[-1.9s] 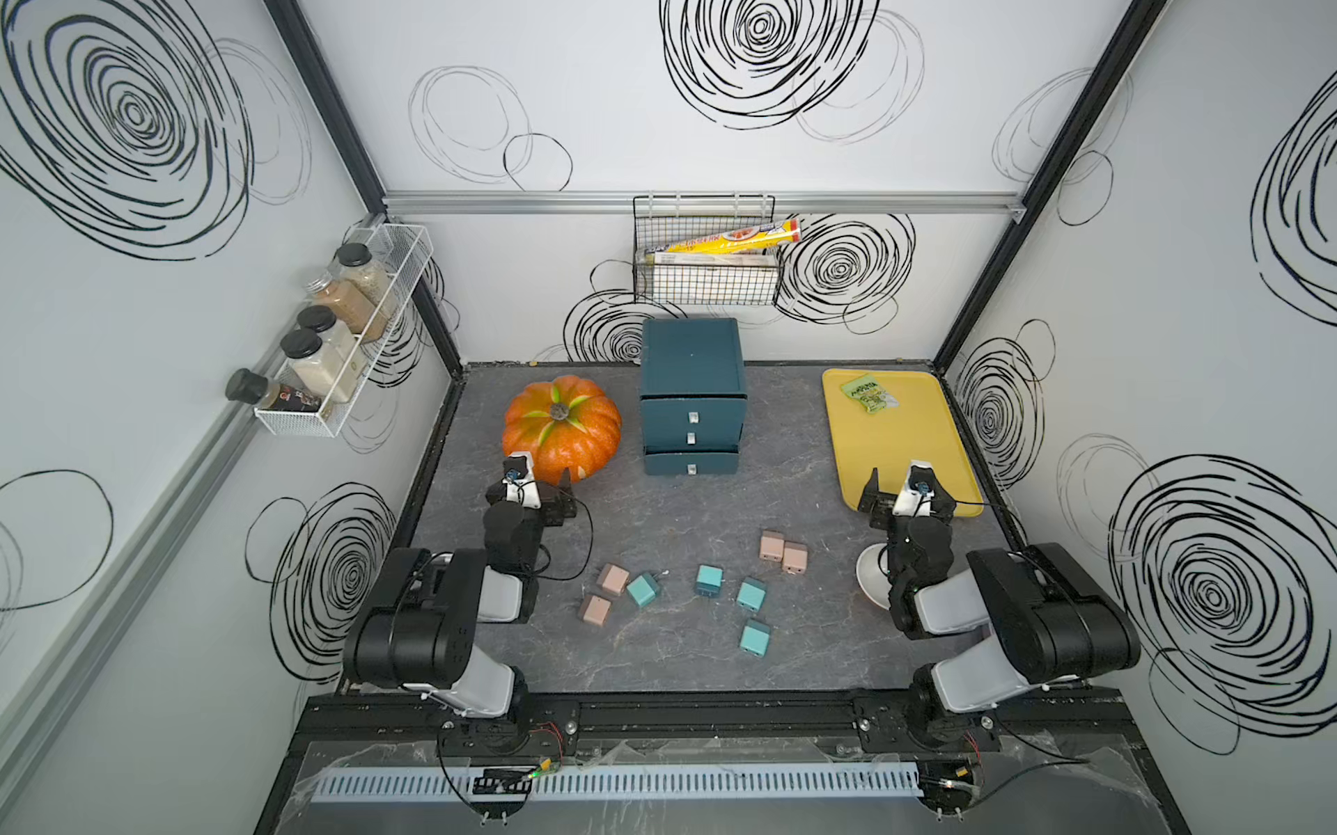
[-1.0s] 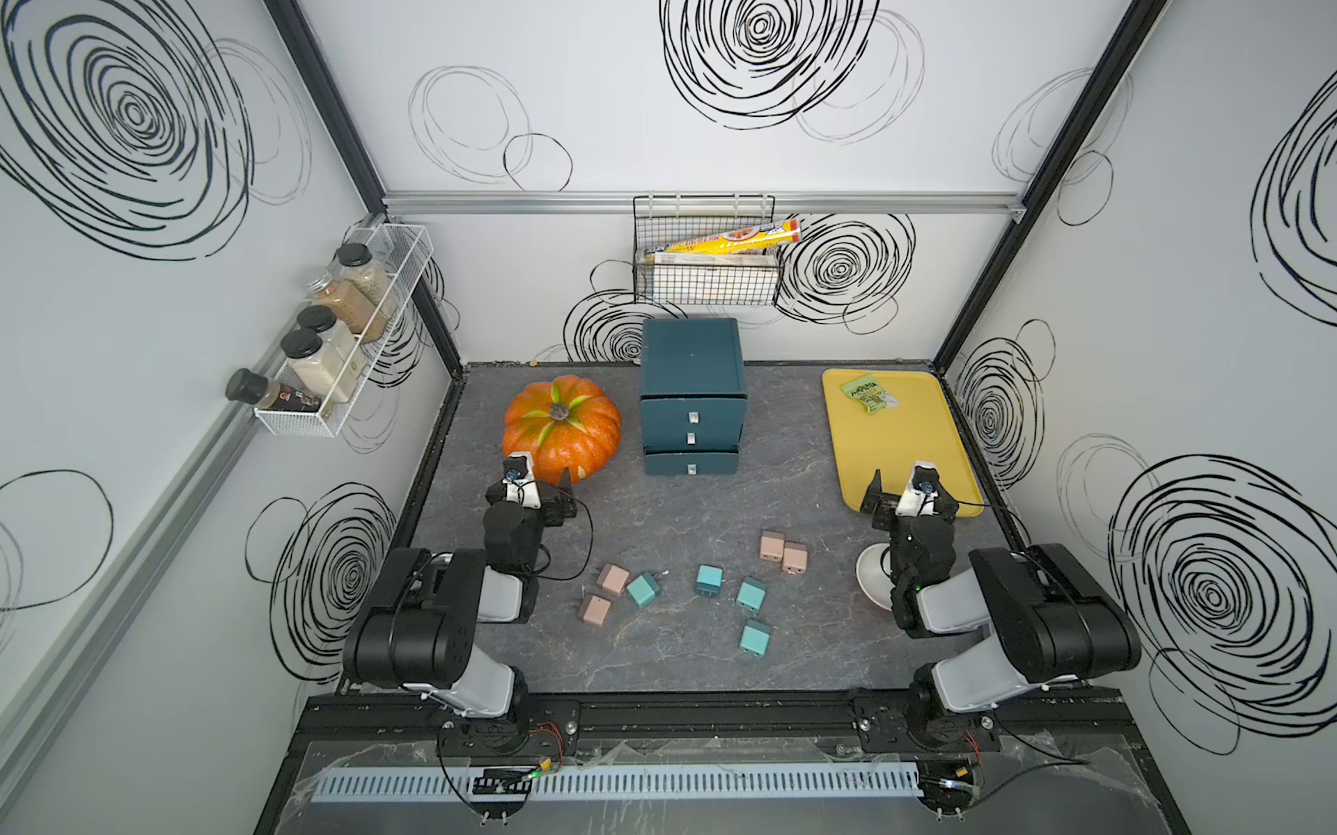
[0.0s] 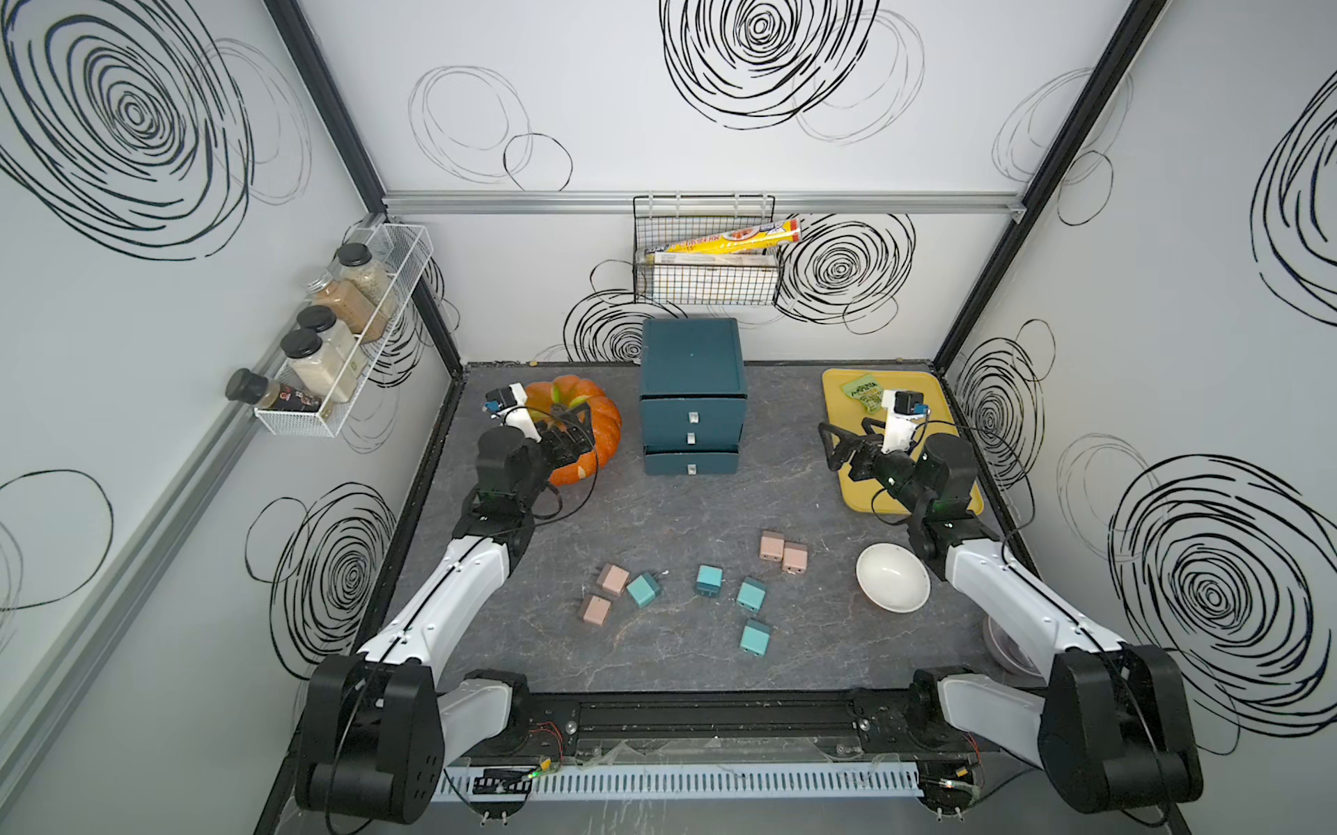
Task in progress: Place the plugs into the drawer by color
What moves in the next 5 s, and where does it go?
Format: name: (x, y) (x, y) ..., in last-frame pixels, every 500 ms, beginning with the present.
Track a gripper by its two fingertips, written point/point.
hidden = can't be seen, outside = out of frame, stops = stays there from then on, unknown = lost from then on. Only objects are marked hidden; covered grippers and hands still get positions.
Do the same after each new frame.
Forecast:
dark teal drawer cabinet: (694, 395) (694, 395) (694, 395) (686, 405) (691, 426) (694, 432) stops
robot's left gripper: (547, 423)/(589, 407) (596, 390)/(628, 376) (635, 376)/(663, 364) (635, 386)/(654, 379) (642, 423)/(662, 417) (619, 460)/(641, 448) (665, 499)/(677, 485) (688, 482)/(695, 471) (701, 462)/(701, 460) (696, 516)/(697, 516) (701, 539)/(706, 536)
robot's right gripper: (820, 425)/(861, 421) (777, 389)/(808, 383) (733, 385)/(758, 379) (711, 396)/(733, 389) (723, 440)/(747, 430) (727, 420)/(757, 410) stops

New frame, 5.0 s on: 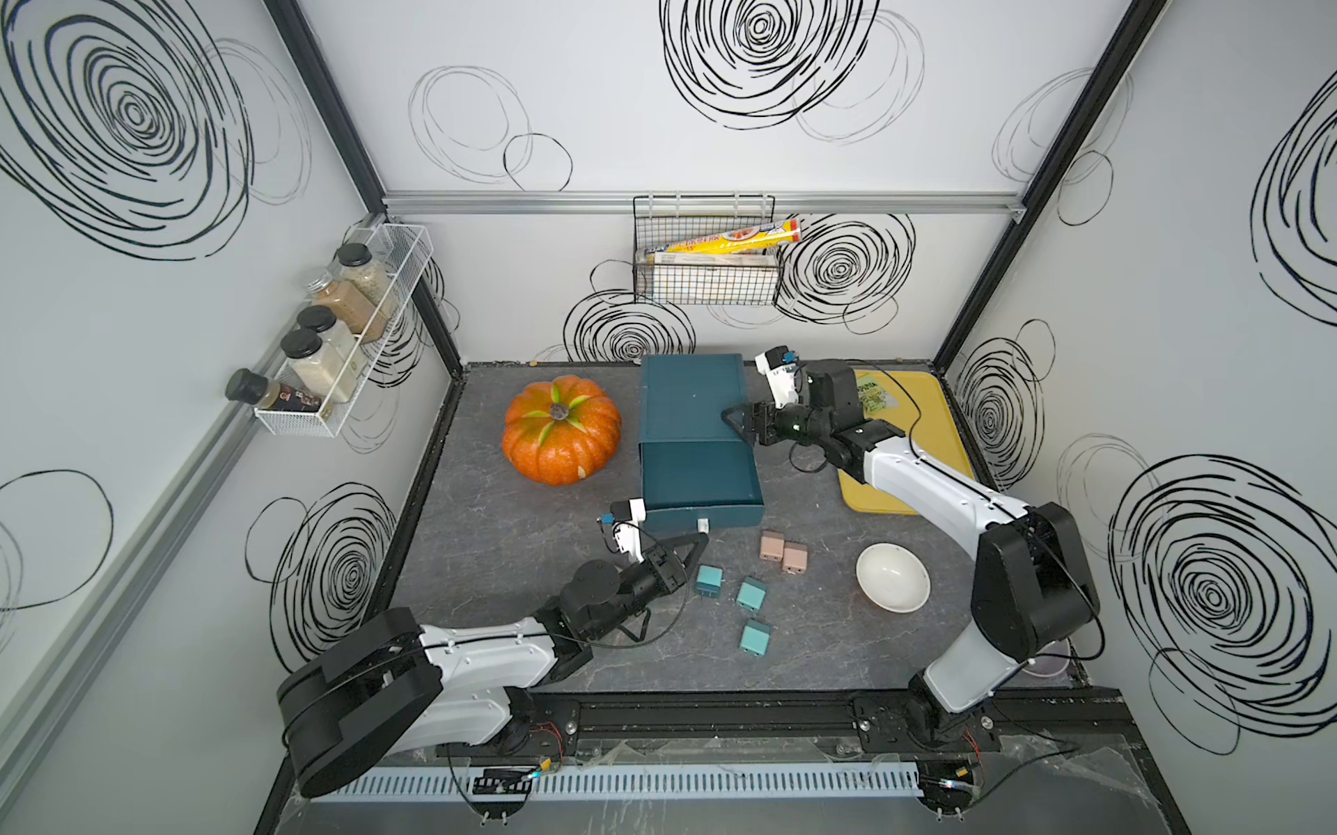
pink plug: (794, 557) (794, 557) (794, 557) (794, 557) hidden hidden (783, 495) (753, 480) (728, 464) hidden hidden
robot's left gripper: (701, 541)/(707, 538) (669, 548)/(686, 542) (658, 552)/(697, 564) (659, 551)/(697, 576) (652, 552)/(692, 577) (649, 551)/(689, 576) (646, 549)/(685, 574) (646, 507)/(680, 534) (624, 499)/(668, 508) stops
robot's right gripper: (722, 416)/(747, 409) (739, 415)/(772, 408) (784, 531)/(817, 528) (781, 555)/(810, 552) (786, 557)/(814, 554) (788, 550)/(810, 548) (780, 520)/(799, 516) (751, 477)/(763, 468) (712, 464)/(731, 458) (710, 458)/(732, 451) (701, 461)/(727, 452)

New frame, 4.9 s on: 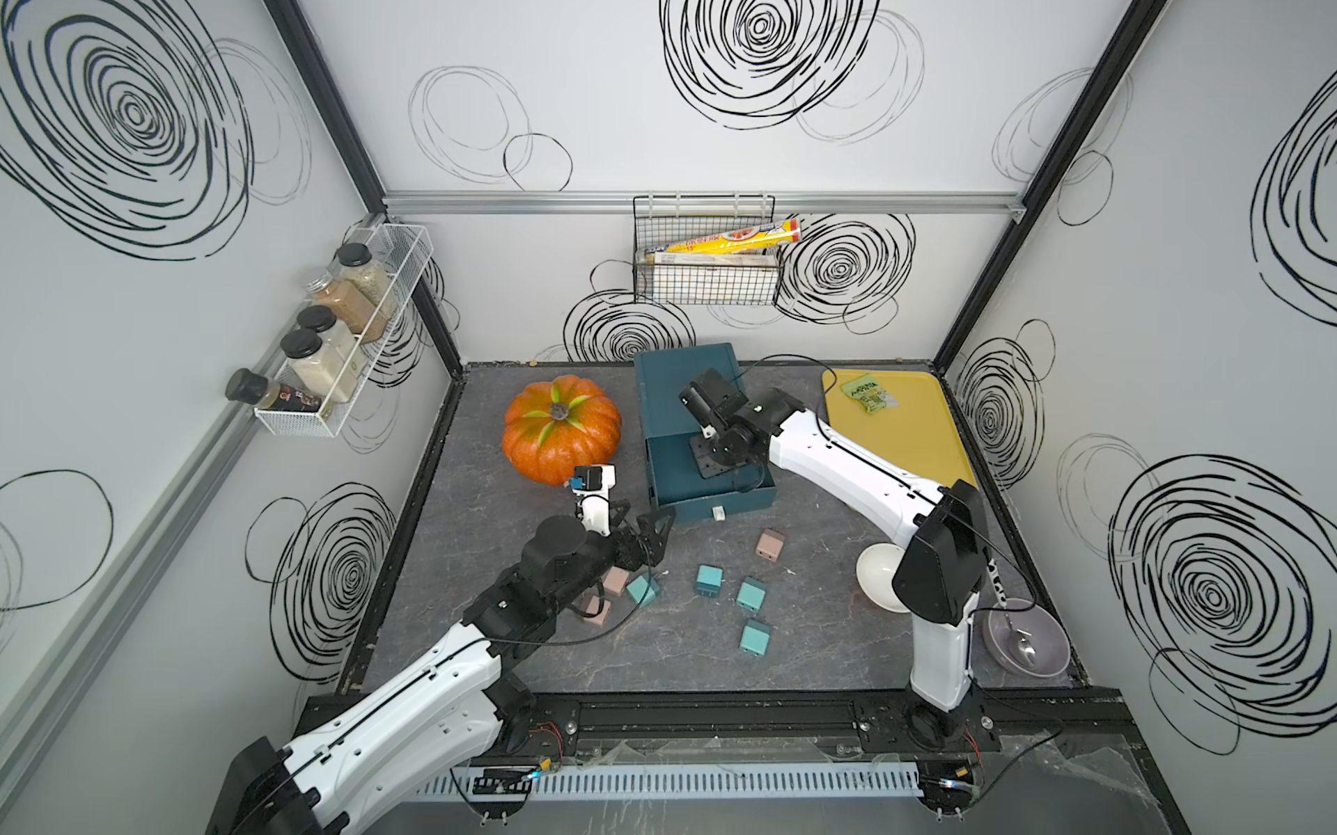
pink plug: (769, 545) (769, 545) (769, 545) (769, 545) hidden hidden hidden hidden (771, 438) (709, 468) (704, 474)
robot's right gripper: (704, 460)/(726, 453) (707, 450)/(743, 439) (785, 509)/(825, 502) (773, 553)/(814, 549) (757, 556)/(793, 554) (755, 543)/(784, 542) (766, 542)/(795, 542) (775, 542)/(795, 542) (776, 444)/(797, 441) (704, 477)/(723, 471) (692, 466)/(712, 459)

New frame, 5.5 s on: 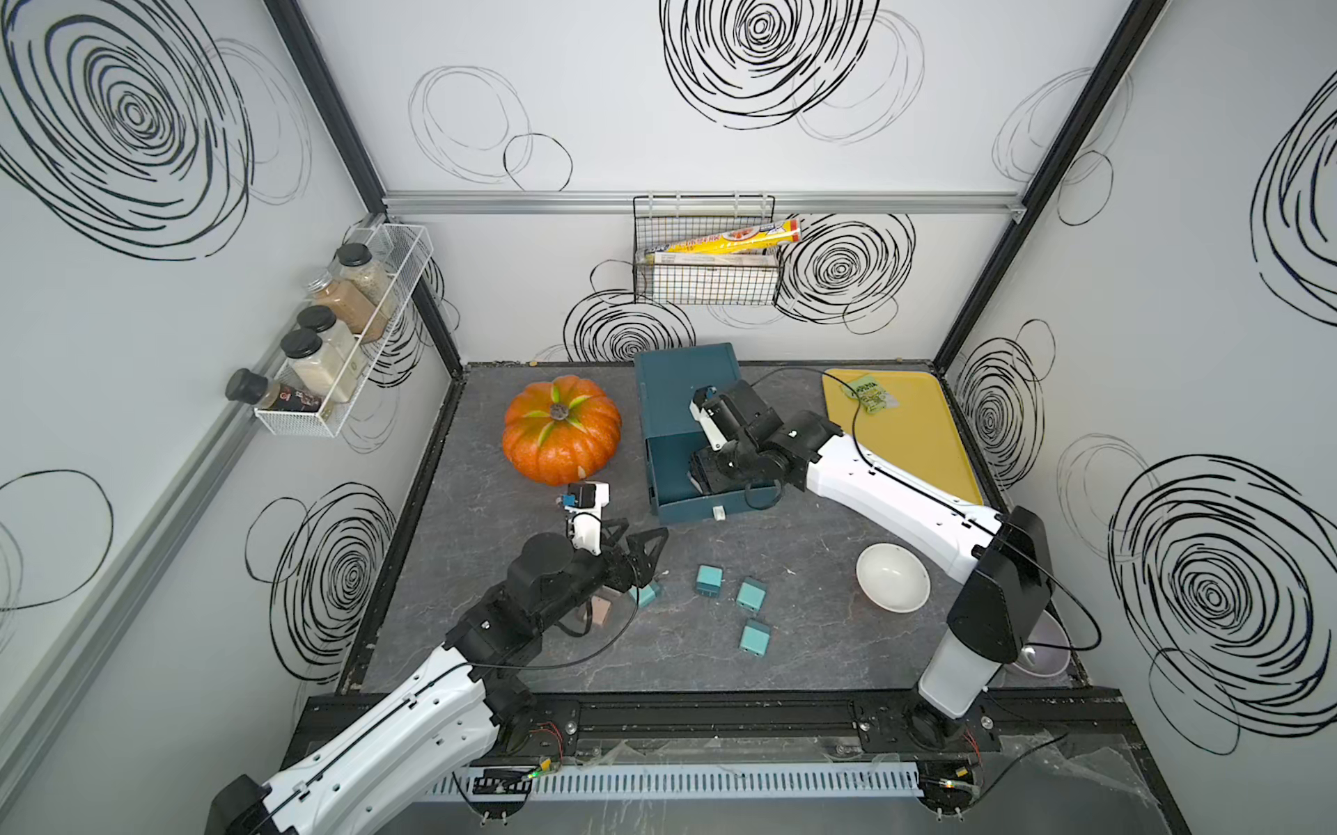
robot's left gripper: (627, 521)/(666, 531) (605, 534)/(651, 533) (586, 612)/(633, 596) (574, 632)/(613, 615) (585, 618)/(619, 601) (581, 611)/(616, 595) (586, 612)/(614, 600) (589, 605)/(613, 595) (643, 508)/(666, 502) (678, 474)/(706, 471) (661, 472)/(687, 469)
robot's right gripper: (694, 471)/(723, 459) (714, 467)/(746, 452) (746, 526)/(773, 502) (755, 513)/(783, 488) (757, 512)/(786, 488) (757, 513)/(786, 488) (757, 513)/(786, 489) (757, 514)/(787, 489) (742, 530)/(766, 499) (802, 481)/(828, 477) (776, 498)/(795, 492)

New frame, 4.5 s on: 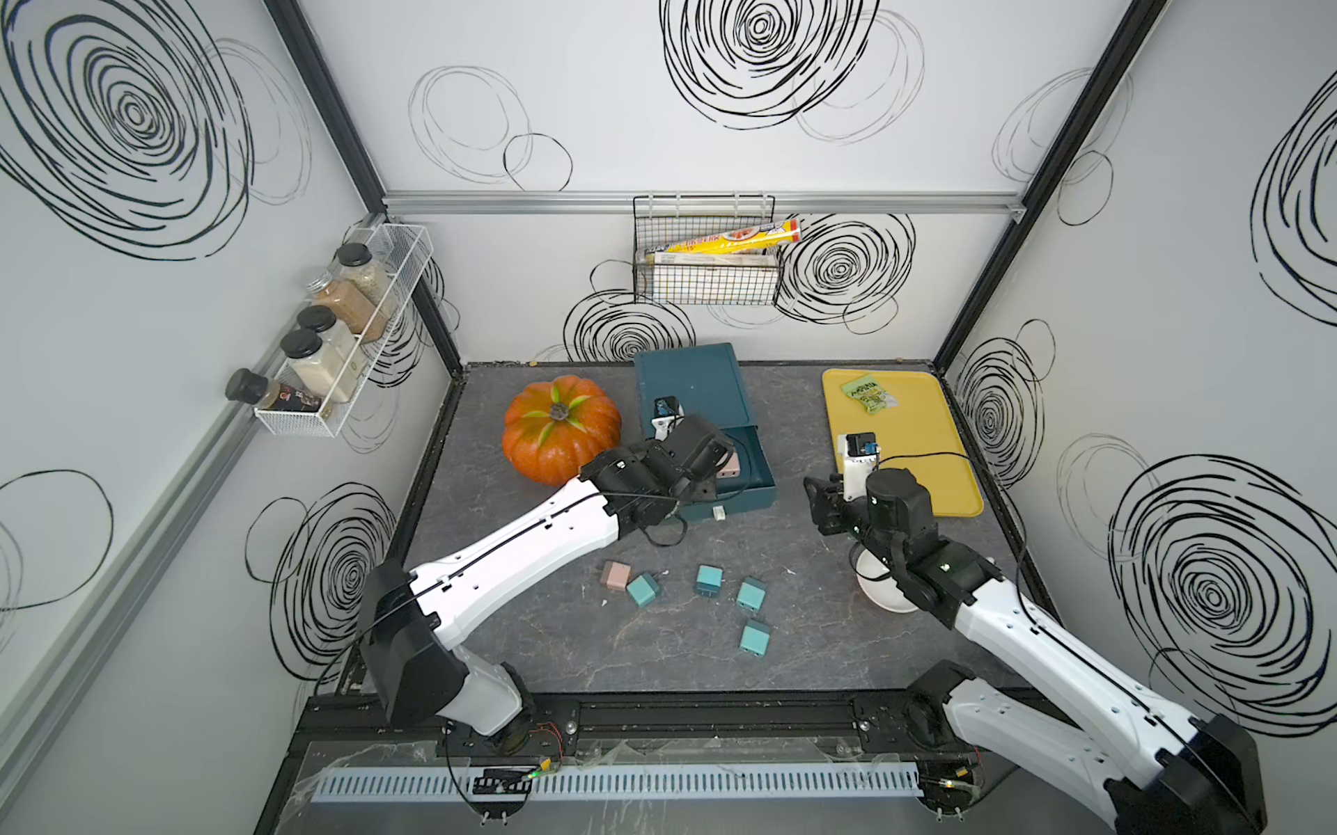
pink plug: (616, 574) (616, 574) (616, 574) (616, 574) (616, 574) (616, 574) hidden hidden hidden hidden (694, 468)
robot's left gripper: (675, 474)/(702, 471) (660, 473)/(687, 470) (660, 474)/(686, 472) (659, 463)/(693, 459) (606, 471)/(650, 460) (552, 523)/(592, 500) (520, 479)/(542, 452) (523, 468)/(544, 447) (526, 467)/(547, 448) (537, 465)/(554, 449) (551, 464)/(573, 454)
robot's right gripper: (803, 482)/(828, 478) (775, 498)/(794, 492) (768, 501)/(786, 494) (767, 502)/(786, 494) (778, 494)/(799, 482) (674, 607)/(686, 570) (609, 619)/(627, 578) (607, 587)/(627, 549) (608, 583)/(618, 563) (608, 578)/(620, 557) (688, 463)/(708, 453)

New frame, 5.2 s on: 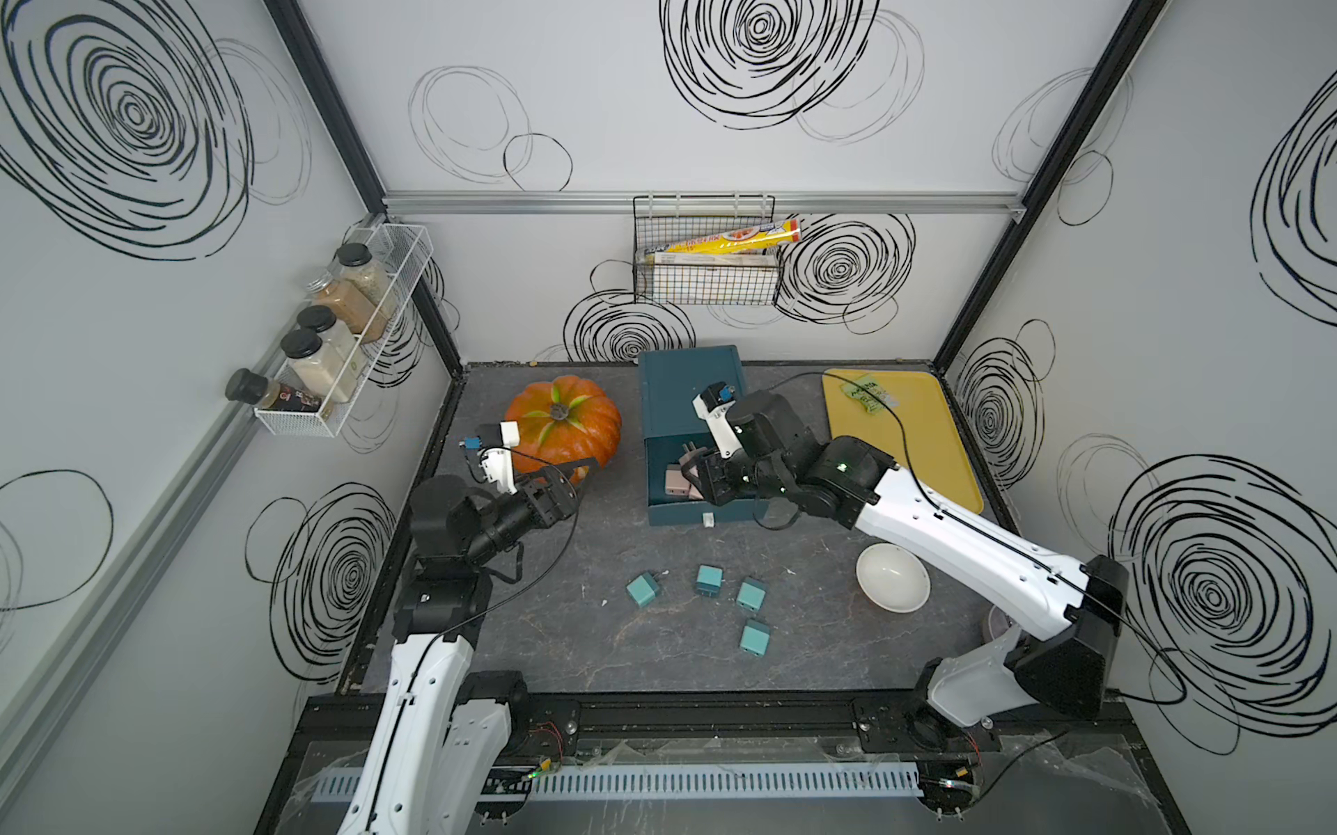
pink plug: (700, 484) hidden (723, 488) (724, 488) (727, 488) (727, 488) hidden hidden hidden hidden hidden
robot's left gripper: (571, 468)/(596, 462) (602, 489)/(628, 484) (631, 504)/(662, 500) (627, 500)/(659, 497) (621, 410)/(661, 401) (638, 421)/(663, 416) (643, 420)/(661, 416) (642, 427)/(661, 424) (629, 466)/(649, 460) (669, 538)/(688, 525) (684, 510)/(703, 495)
robot's right gripper: (686, 469)/(707, 460) (673, 477)/(694, 469) (691, 469)/(712, 462) (693, 471)/(723, 460) (718, 501)/(739, 487) (700, 544)/(721, 528) (686, 500)/(708, 490) (686, 456)/(707, 448) (695, 450)/(721, 439) (737, 409)/(772, 398) (749, 407)/(776, 400)

